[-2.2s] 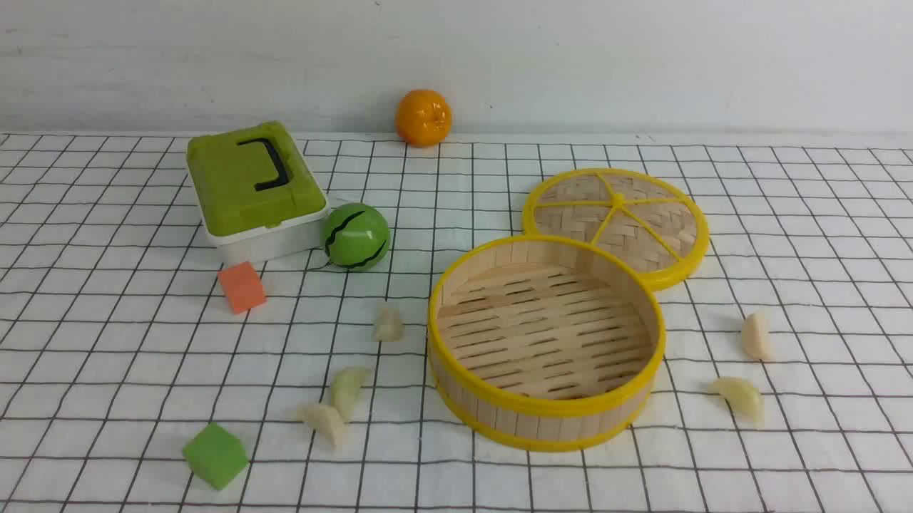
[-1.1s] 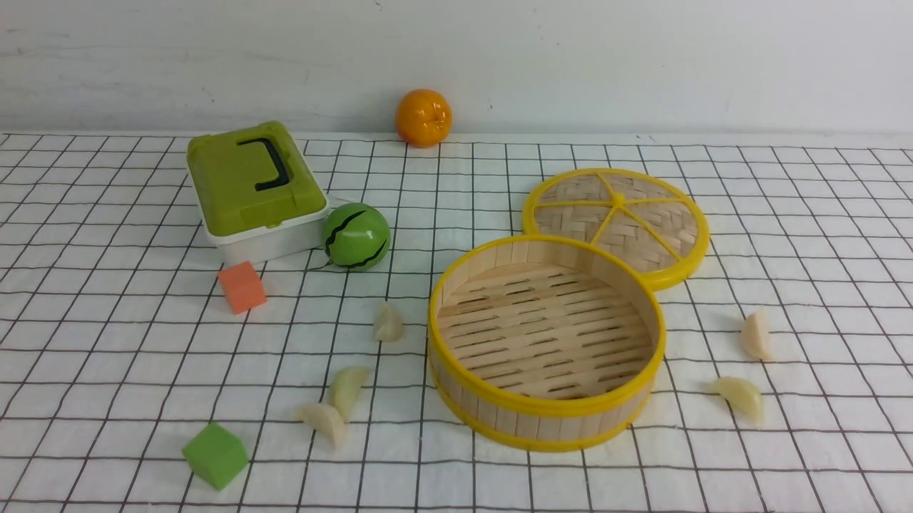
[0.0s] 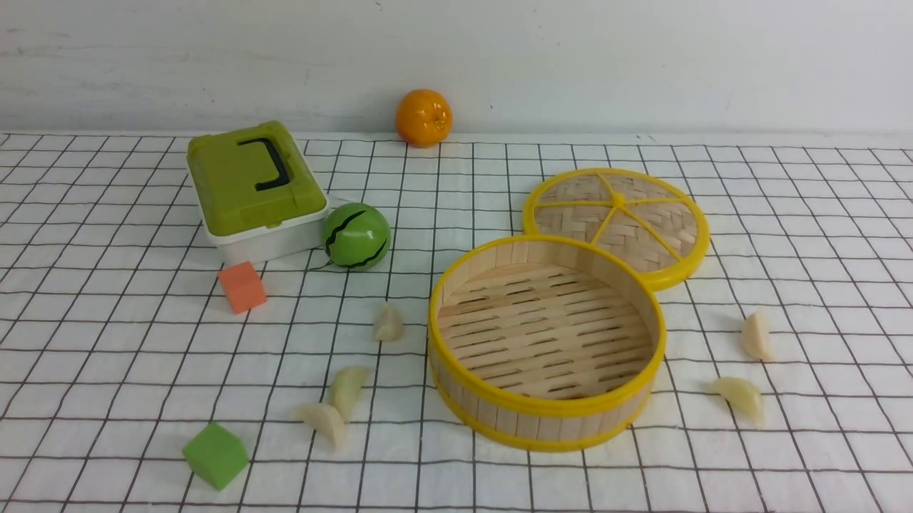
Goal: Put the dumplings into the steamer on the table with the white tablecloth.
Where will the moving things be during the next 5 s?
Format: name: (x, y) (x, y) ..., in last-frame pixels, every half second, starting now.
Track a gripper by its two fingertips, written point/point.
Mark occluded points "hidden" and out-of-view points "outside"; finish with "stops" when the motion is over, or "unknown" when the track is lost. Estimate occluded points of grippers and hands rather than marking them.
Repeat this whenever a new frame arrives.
white dumpling: (387, 323) (387, 323) (387, 323) (387, 323) (387, 323) (387, 323) (387, 323) (387, 323) (385, 325) (423, 291) (509, 258)
robot's left gripper: outside outside (46, 511)/(21, 483) (38, 480)/(23, 453) (3, 403)/(42, 397) (98, 348)/(140, 351) (268, 294)/(302, 294) (340, 287)/(389, 284) (367, 321)/(410, 316) (377, 315)/(400, 314) (563, 259)/(590, 262)
robot's right gripper: outside outside outside outside outside outside (841, 449)/(842, 449) (841, 449)/(842, 447) (839, 444)/(841, 441) (838, 442)/(842, 439) (893, 456)/(899, 451)

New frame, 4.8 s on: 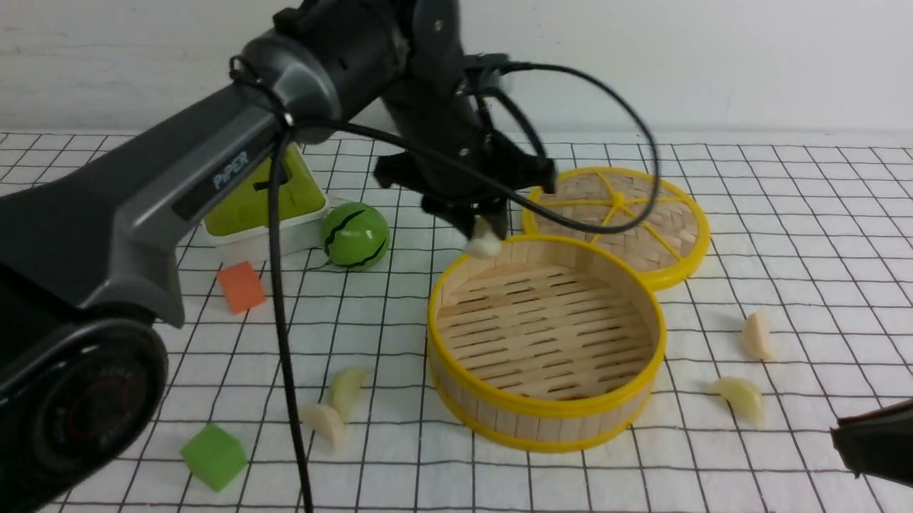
white dumpling: (484, 238) (548, 288) (573, 311) stops
pale green dumpling: (348, 390) (348, 390) (348, 390) (348, 390) (348, 390) (355, 382) (392, 339) (429, 296) (529, 290) (538, 315) (534, 313)
robot's left gripper: (467, 234)/(492, 236) (580, 296)/(604, 298) (556, 295)/(588, 298) (475, 153)/(539, 167) (245, 292)/(315, 298) (310, 352)/(368, 357) (330, 395)/(364, 400) (410, 299)/(436, 304) (519, 293)/(544, 295) (530, 312)/(554, 313) (485, 260)/(540, 266)
robot's right gripper: (840, 446)/(845, 441) outside outside outside outside outside outside outside outside outside outside

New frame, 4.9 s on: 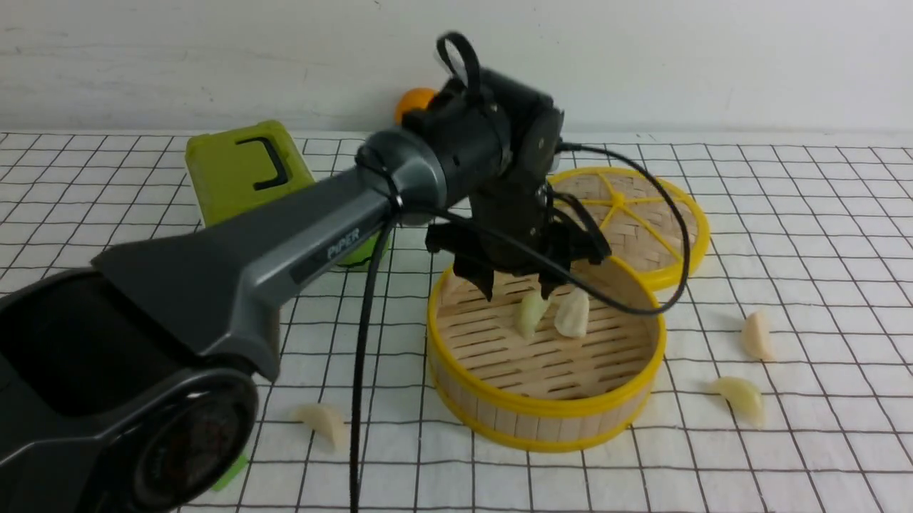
cream dumpling: (322, 423) (322, 423) (322, 423) (334, 415) (392, 375) (450, 334) (496, 303) (492, 305) stops
robot's left gripper: (496, 290)/(546, 294) (361, 256)/(422, 263) (255, 393)/(317, 377) (294, 435)/(347, 412) (314, 406)/(335, 400) (414, 258)/(438, 258) (494, 297)/(514, 300) (484, 310)/(508, 314) (457, 221)/(506, 230) (300, 209)/(355, 227) outside
robot's right gripper: outside outside outside outside outside outside outside outside outside outside (849, 389)/(849, 389)

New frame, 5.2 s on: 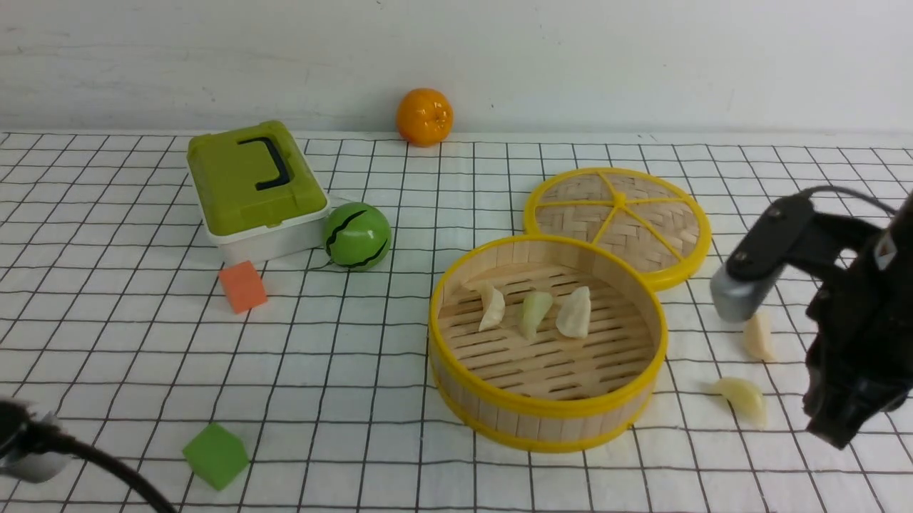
pale green dumpling: (739, 398) (739, 398) (682, 377) (606, 350) (529, 322) (525, 353) (526, 368) stops
cream dumpling: (758, 336) (758, 336) (758, 336) (758, 336) (758, 336) (758, 336) (758, 336) (758, 336) (758, 336) (762, 331) (606, 343)
robot's right gripper: (821, 411)/(821, 411) (770, 402)/(785, 385) (720, 417)/(749, 385) (724, 339)/(744, 325) (539, 323)/(564, 312) (504, 361)/(535, 354) (556, 335)/(611, 321) (751, 297)/(811, 298) (736, 337)/(786, 338) (737, 337)/(768, 338) (583, 333)/(612, 328)

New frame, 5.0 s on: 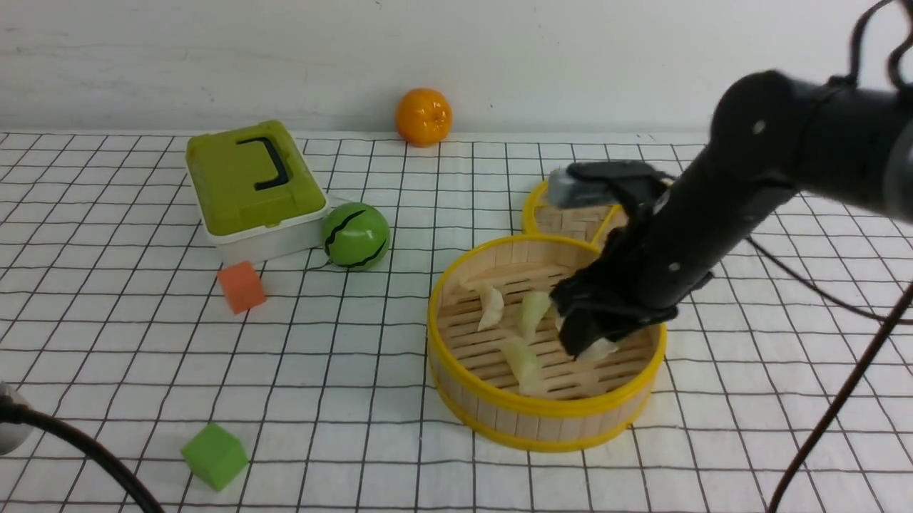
cream dumpling: (595, 343) (567, 346) stops
robot's right gripper: (572, 341)/(600, 335) (546, 346)/(575, 340) (560, 354)/(603, 346) (701, 232)/(707, 231) (867, 254)/(870, 253) outside outside outside outside stops

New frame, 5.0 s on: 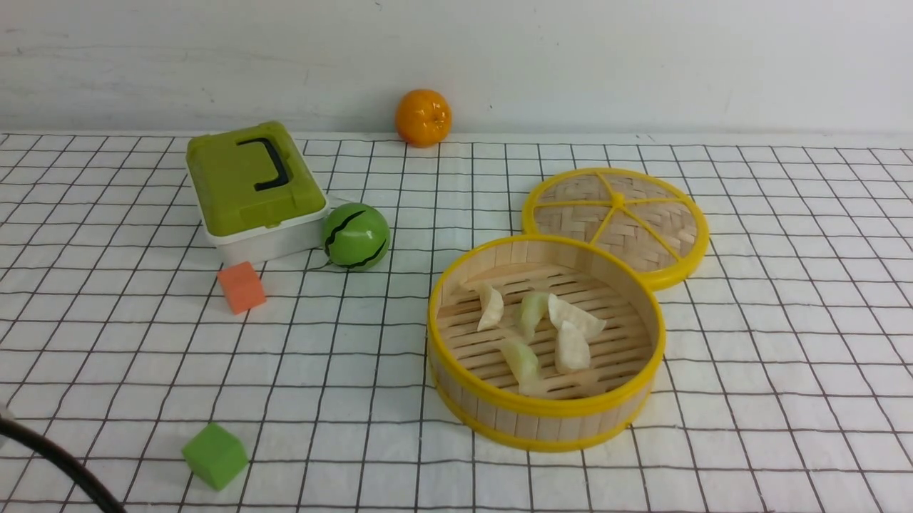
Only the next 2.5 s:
robot's left gripper: outside (65, 466)/(78, 470) outside outside outside outside

